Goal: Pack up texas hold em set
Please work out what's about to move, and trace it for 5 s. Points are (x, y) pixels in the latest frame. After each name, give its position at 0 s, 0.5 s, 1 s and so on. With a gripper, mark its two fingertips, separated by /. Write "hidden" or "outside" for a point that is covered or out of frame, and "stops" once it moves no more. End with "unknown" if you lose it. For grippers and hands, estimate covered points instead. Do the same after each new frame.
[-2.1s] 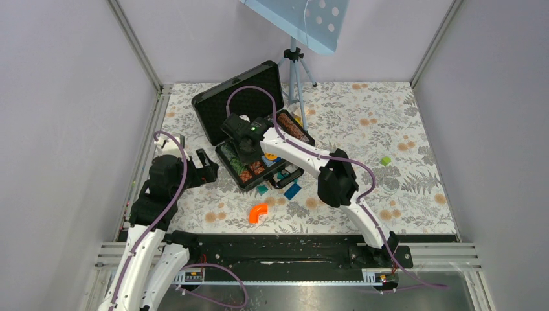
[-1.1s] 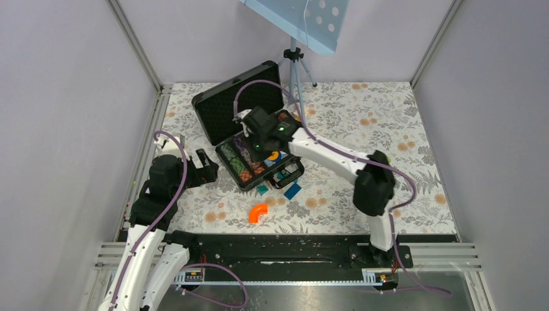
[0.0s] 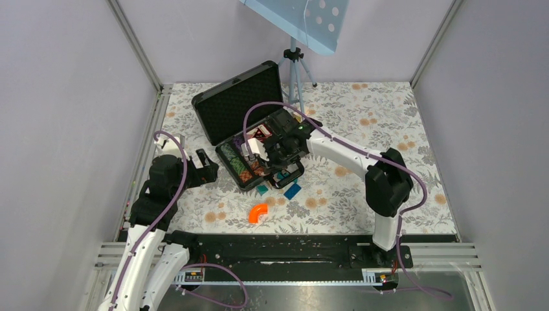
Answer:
robot's left gripper: (193, 169)/(217, 165) (193, 169)/(217, 165) (193, 169)/(217, 165) (193, 169)/(217, 165) (193, 169)/(217, 165) (193, 169)/(217, 165) (193, 169)/(217, 165) (193, 169)/(217, 165) (193, 169)/(217, 165) (190, 168)/(214, 162) (185, 123)/(211, 115)
robot's right gripper: (265, 172)/(265, 172) (262, 175)/(262, 175) (263, 172)/(263, 172) (262, 170)/(262, 170) (260, 168)/(260, 168) (260, 171)/(260, 170) (261, 173)/(260, 171) (261, 171)/(260, 169) (260, 166)/(260, 159) (272, 167)/(287, 156) (297, 180)/(316, 180)

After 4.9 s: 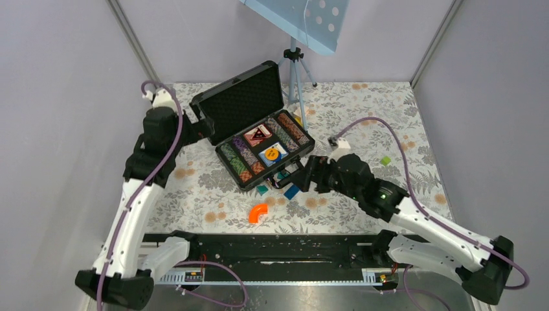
black poker chip case: (253, 127) (253, 127) (254, 127) (254, 128) (257, 131) (263, 143) (265, 147) stops
robot's left gripper: (186, 129)/(211, 120) (176, 98)/(198, 84) (187, 104)/(201, 89) (195, 106)/(207, 92) (201, 112)/(213, 98) (208, 130)/(220, 117) (210, 137)/(223, 124) (232, 145)/(250, 140) (239, 150)/(256, 149) (244, 149)/(261, 148) (252, 150)/(268, 150)
robot's right gripper: (291, 178)/(310, 177) (314, 187)/(335, 188) (317, 190)/(338, 192) (322, 193)/(343, 195) (323, 196)/(344, 198) (332, 190)/(354, 194) (334, 189)/(357, 193) (321, 189)/(334, 190) (303, 182)/(304, 182) (291, 173)/(291, 173) (297, 176)/(297, 176)

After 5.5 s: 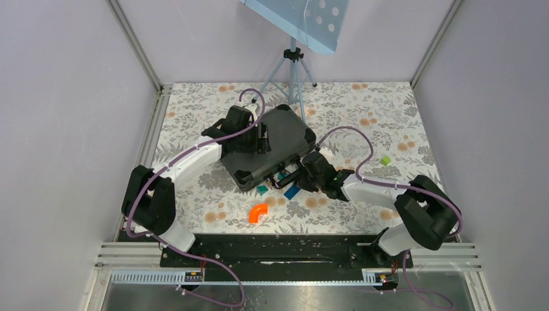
robot's right gripper: (296, 182)/(296, 182) (290, 177)/(290, 177) (289, 176)/(289, 176) (284, 162)/(284, 162) (295, 167)/(295, 167) (296, 177)/(296, 177) (290, 172)/(290, 172) (287, 170)/(287, 170) (285, 167)/(285, 167) (285, 166)/(285, 166) (283, 161)/(283, 161)

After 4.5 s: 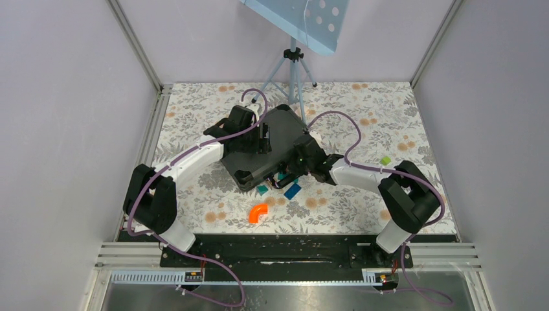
robot's left gripper: (254, 149)/(271, 150) (254, 149)/(271, 150) (254, 149)/(271, 150) (254, 149)/(271, 150) (253, 149)/(270, 150) (234, 120)/(251, 117) (230, 124)/(246, 120) (232, 124)/(247, 121) stops

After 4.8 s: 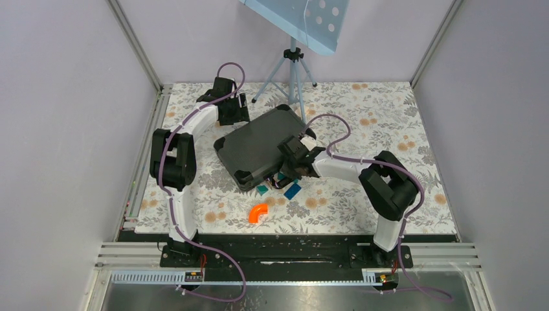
robot's left gripper: (234, 123)/(249, 120) (235, 122)/(250, 119) (236, 122)/(251, 119) (236, 121)/(251, 119) (235, 121)/(250, 118) (217, 112)/(235, 107) (208, 147)/(227, 144) (211, 148)/(231, 145) (221, 110)/(239, 105) (233, 122)/(247, 118) (234, 123)/(248, 119)
robot's right gripper: (284, 174)/(284, 174) (284, 174)/(284, 174) (281, 173)/(281, 173) (299, 174)/(299, 174) (310, 173)/(310, 173) (328, 177)/(336, 179) (327, 180)/(344, 186) (306, 166)/(308, 166) (286, 164)/(286, 164) (286, 173)/(286, 173) (286, 172)/(286, 172)

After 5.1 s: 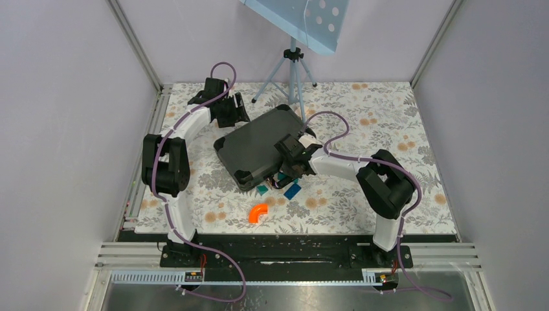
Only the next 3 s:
robot's left gripper: (235, 123)/(248, 119) (235, 124)/(249, 120) (237, 124)/(250, 120) (239, 124)/(252, 121) (239, 124)/(252, 121) (219, 114)/(236, 110) (197, 155)/(220, 152)
robot's right gripper: (287, 172)/(287, 172) (286, 172)/(286, 172) (288, 169)/(288, 169) (288, 167)/(288, 167) (301, 161)/(301, 161) (326, 170)/(342, 175) (344, 178)/(366, 184)

